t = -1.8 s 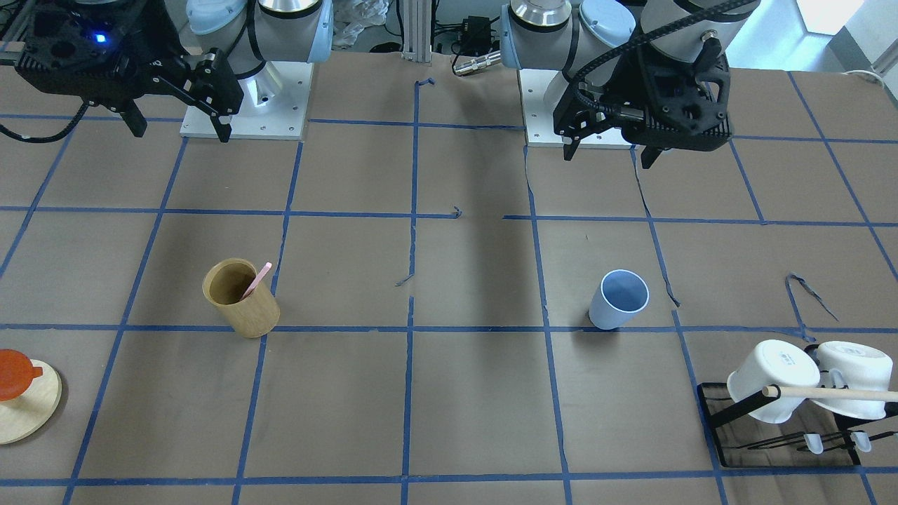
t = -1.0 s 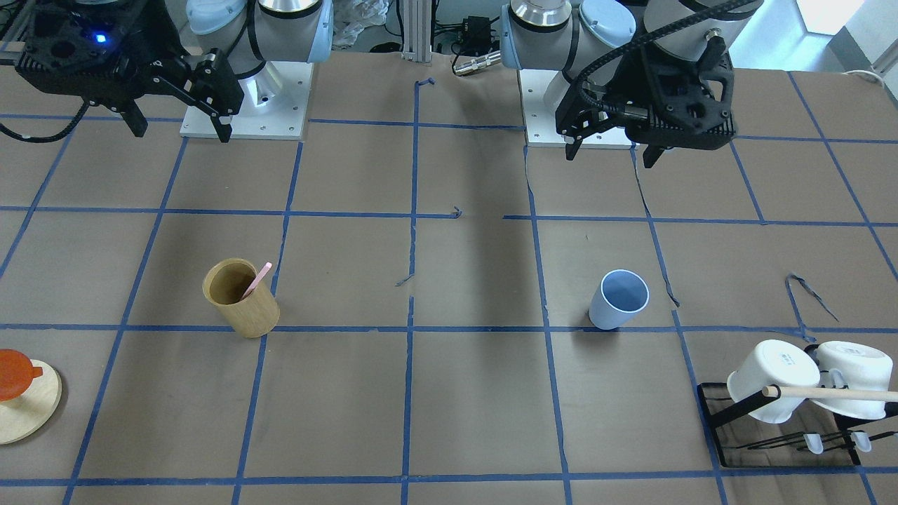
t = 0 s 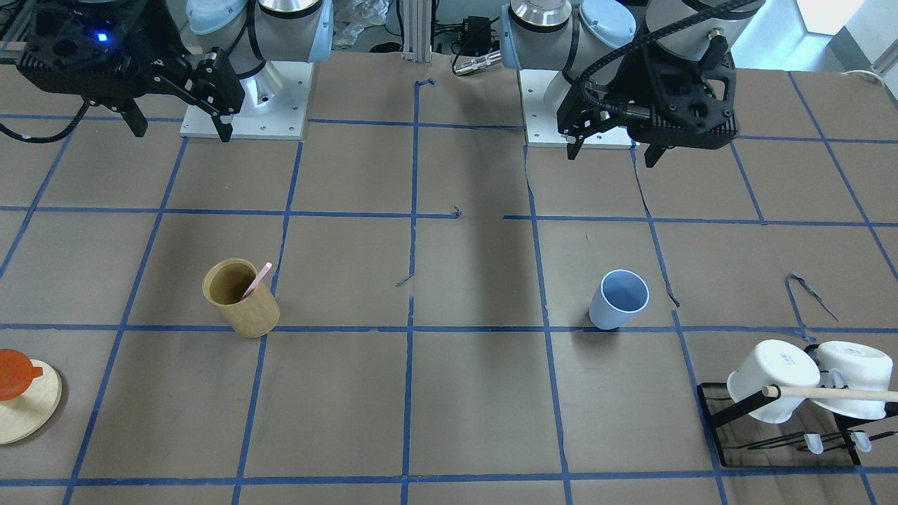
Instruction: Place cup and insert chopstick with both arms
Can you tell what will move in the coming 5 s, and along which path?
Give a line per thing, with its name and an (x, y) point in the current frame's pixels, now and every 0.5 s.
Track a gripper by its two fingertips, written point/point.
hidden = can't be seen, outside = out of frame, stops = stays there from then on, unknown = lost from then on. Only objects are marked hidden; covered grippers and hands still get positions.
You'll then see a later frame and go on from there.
light blue cup: (617, 300) (617, 300) (617, 300) (617, 300) (617, 300) (617, 300) (591, 302) (530, 305) (468, 309) (422, 313) (402, 317)
pink chopstick: (255, 282) (255, 282) (255, 282) (255, 282) (255, 282) (255, 282) (255, 281) (255, 280) (254, 279) (250, 276) (240, 272)
robot's left gripper: (643, 161)/(573, 155) (643, 161)/(572, 155) (641, 209)/(575, 204) (633, 282)/(577, 278) (622, 290)/(575, 285) (608, 291)/(599, 290) (607, 291)/(605, 291) (544, 289)/(542, 289) (453, 295)/(451, 295) (402, 306)/(400, 307) (404, 302)/(387, 313)
robot's right gripper: (224, 136)/(146, 131) (224, 135)/(146, 130) (228, 157)/(150, 154) (240, 206)/(164, 221) (274, 234)/(210, 259) (285, 242)/(238, 263) (281, 256)/(243, 273) (278, 268)/(246, 282) (267, 274)/(256, 279) (259, 277)/(254, 279) (247, 276)/(242, 279)

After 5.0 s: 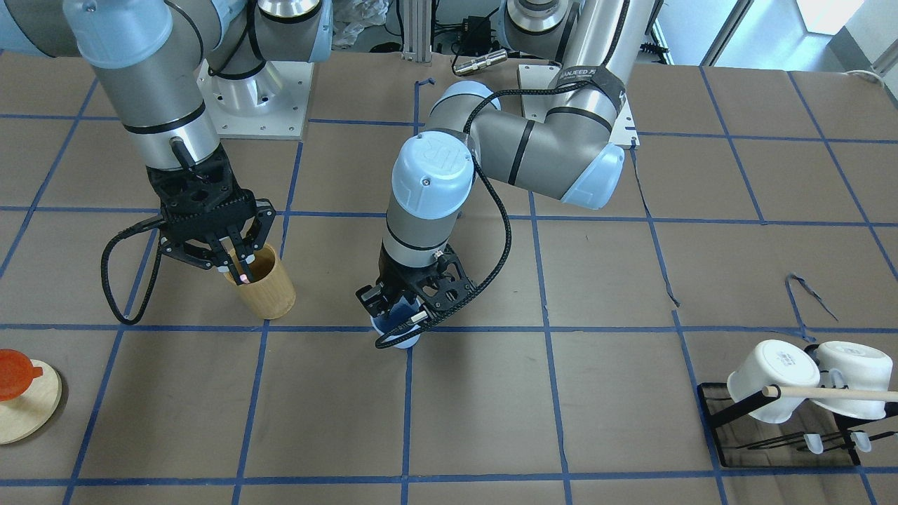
pink chopstick: (240, 272) (226, 267) (269, 266) (320, 265) (364, 279) (389, 291) (400, 295) (395, 304) (387, 314) (379, 324) (377, 325)
robot's left gripper: (405, 302)/(386, 313) (433, 296)/(377, 318) (472, 233)/(405, 239) (551, 177)/(483, 177) (622, 175)/(552, 171) (630, 175)/(559, 171) stops
robot's right gripper: (247, 276)/(241, 278) (230, 267)/(224, 269) (224, 244)/(217, 247) (311, 245)/(305, 248) (365, 257)/(359, 260) (389, 278)/(383, 282) (399, 278)/(393, 282) (412, 268)/(387, 283) (405, 231)/(338, 266) (322, 189)/(248, 199) (263, 163)/(191, 158)

